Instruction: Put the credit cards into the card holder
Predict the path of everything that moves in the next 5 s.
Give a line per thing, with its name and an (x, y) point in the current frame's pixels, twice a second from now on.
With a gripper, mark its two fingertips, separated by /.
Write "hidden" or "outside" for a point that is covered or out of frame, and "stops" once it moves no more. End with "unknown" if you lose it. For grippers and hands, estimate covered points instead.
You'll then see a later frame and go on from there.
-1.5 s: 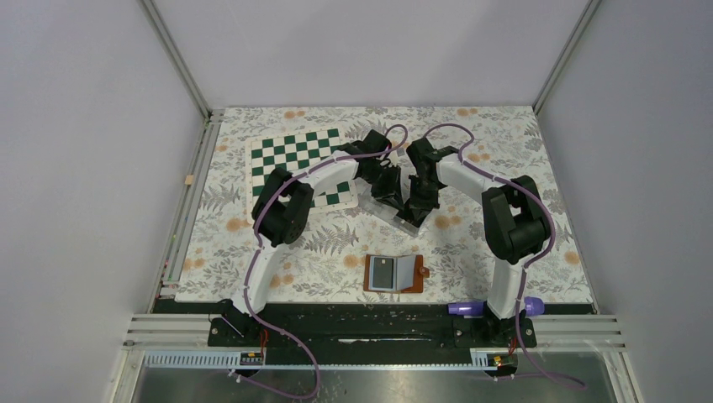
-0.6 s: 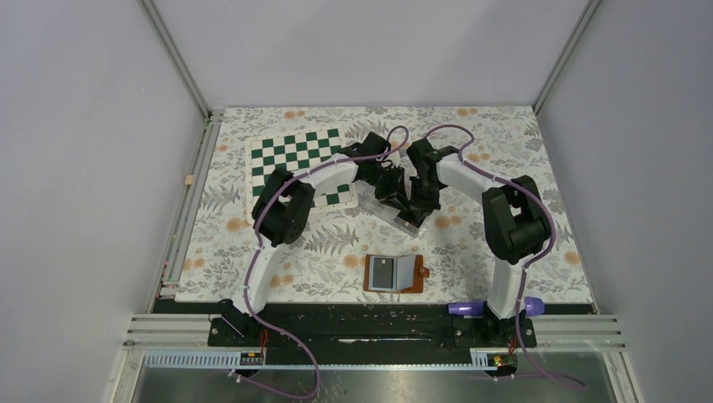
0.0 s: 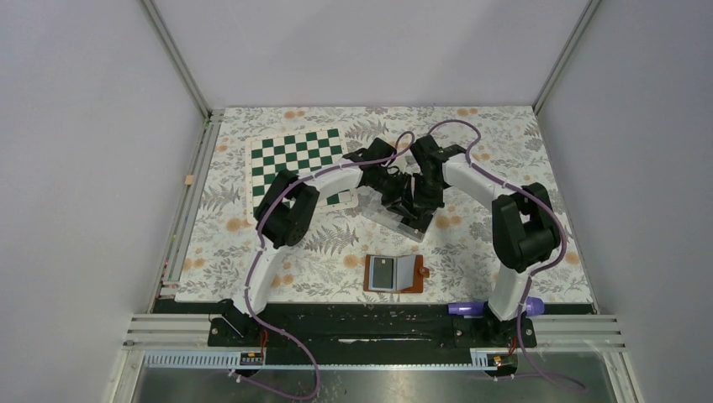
black credit card: (413, 212) (407, 200) (401, 188) (396, 185) (391, 198) (389, 207) (392, 217) (402, 244) (411, 267) stops
robot's left gripper: (415, 217)/(418, 217) (420, 224)/(423, 224) (412, 220)/(412, 220) (392, 195)/(393, 195) (388, 212)/(388, 211) (387, 213)/(387, 213) (378, 224)/(383, 220) (371, 272)/(375, 270) stops
robot's right gripper: (419, 216)/(419, 216) (428, 204)/(428, 204) (431, 201)/(442, 203) (408, 204)/(423, 211) (395, 207)/(399, 213) (392, 204)/(392, 204) (397, 216)/(397, 216) (407, 258)/(407, 258) (414, 265)/(414, 265) stops

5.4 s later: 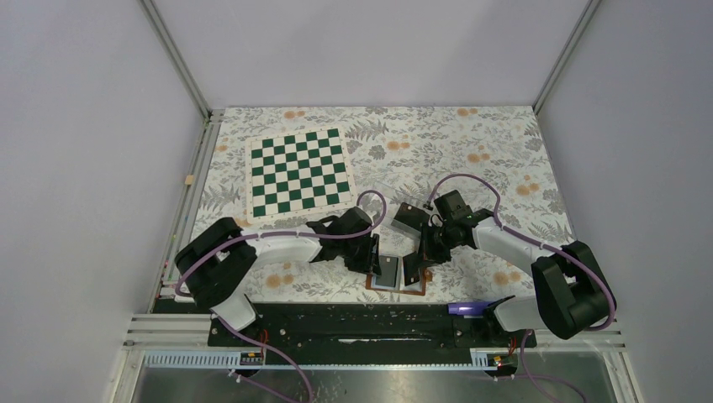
robot's left gripper: (374, 273)/(380, 273) (379, 271)/(384, 272) (392, 268)/(397, 269) (394, 269)/(401, 270) (388, 270)/(396, 271) (382, 268)/(391, 268) (383, 268)/(391, 268) (395, 266)/(401, 267) (397, 264)/(404, 265) (381, 265)/(389, 266) (392, 264)/(399, 264)

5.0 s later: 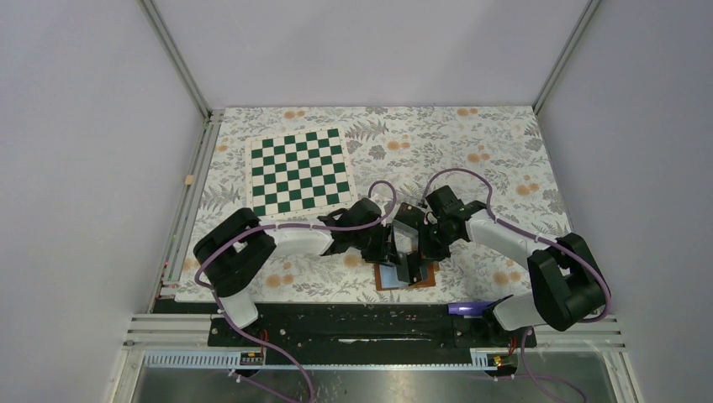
black credit card: (414, 268) (418, 268) (431, 257) (439, 247) (422, 253) (411, 260) (414, 253) (421, 255) (418, 256) (419, 263) (416, 267)
robot's left gripper: (393, 264)/(401, 264) (403, 262)/(409, 262) (413, 266)/(419, 265) (431, 258)/(436, 256) (393, 248)/(400, 247) (379, 265)/(385, 264) (383, 264)/(385, 263) stops
robot's right gripper: (416, 266)/(416, 266) (420, 266)/(420, 266) (433, 258)/(433, 258) (443, 245)/(443, 245) (418, 249)/(418, 249) (412, 258)/(412, 258) (417, 251)/(417, 251) (424, 254)/(424, 254) (419, 254)/(419, 254) (422, 262)/(422, 262) (418, 266)/(418, 266)

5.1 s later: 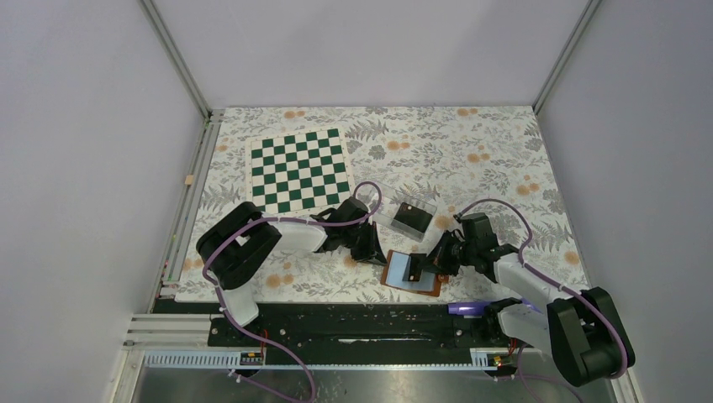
robot's left gripper: (385, 263)/(386, 263) (385, 263)/(386, 263) (385, 263)/(386, 263) (386, 263)/(386, 263) (386, 263)/(387, 263) (385, 263)/(386, 263) (373, 263)/(378, 262) (394, 273)/(399, 273) (397, 272)/(402, 272) (409, 272)/(413, 272) (399, 273)/(404, 273)
robot's right gripper: (418, 266)/(418, 266) (415, 275)/(415, 275) (415, 271)/(415, 271) (413, 274)/(418, 277) (410, 275)/(422, 281) (402, 275)/(409, 278) (407, 272)/(419, 277) (409, 276)/(419, 280) stops

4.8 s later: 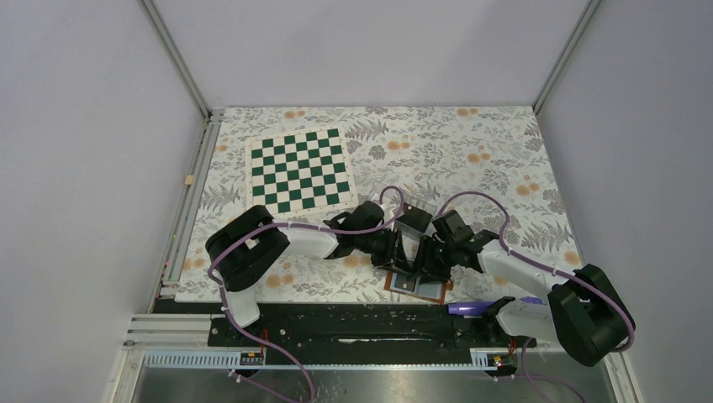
brown leather card holder: (417, 278) (416, 279) (415, 280) (405, 278) (383, 268) (377, 261) (389, 266) (394, 268) stops
black credit card: (409, 276) (409, 275) (409, 274) (399, 271) (377, 264) (369, 258) hidden hidden hidden hidden hidden
robot's left gripper: (407, 272)/(412, 272) (396, 268)/(402, 268) (398, 267)/(404, 267) (402, 271)/(403, 271) (365, 258)/(366, 258) (369, 252)/(371, 252) (387, 259)/(392, 259) (409, 270)/(416, 270) (412, 229)/(418, 229) (398, 192)/(404, 191) (392, 208)/(397, 207)
robot's right gripper: (408, 277)/(419, 281) (415, 282)/(415, 282) (413, 282)/(413, 282) (413, 280)/(414, 280) (411, 267)/(418, 269) (412, 269)/(420, 271) (412, 269)/(421, 272) (429, 259)/(438, 262) (425, 235)/(443, 242) (421, 221)/(438, 229) (420, 206)/(420, 206)

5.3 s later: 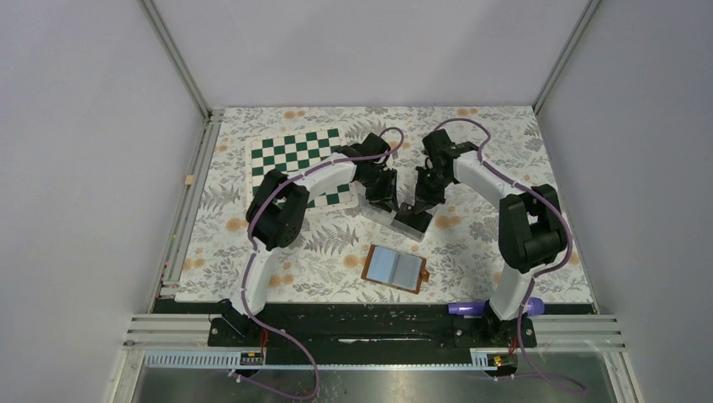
black credit card: (413, 218) (413, 218) (413, 218) (414, 218) (414, 218) (414, 218) (414, 218) (414, 218) (414, 216) (411, 213) (385, 193)
robot's left gripper: (392, 210)/(397, 210) (394, 212)/(400, 212) (400, 211)/(404, 210) (395, 213)/(400, 213) (407, 214)/(409, 213) (399, 215)/(404, 215) (396, 215)/(400, 215) (400, 214)/(402, 214) (405, 212)/(408, 212) (404, 216)/(404, 216) (386, 196)/(386, 196)
robot's right gripper: (415, 211)/(415, 211) (417, 220)/(417, 220) (417, 222)/(417, 222) (417, 222)/(417, 222) (417, 223)/(417, 223) (416, 223)/(416, 223) (415, 224)/(415, 224) (415, 224)/(415, 224) (414, 226)/(414, 226) (411, 224)/(416, 225) (407, 203)/(426, 207)

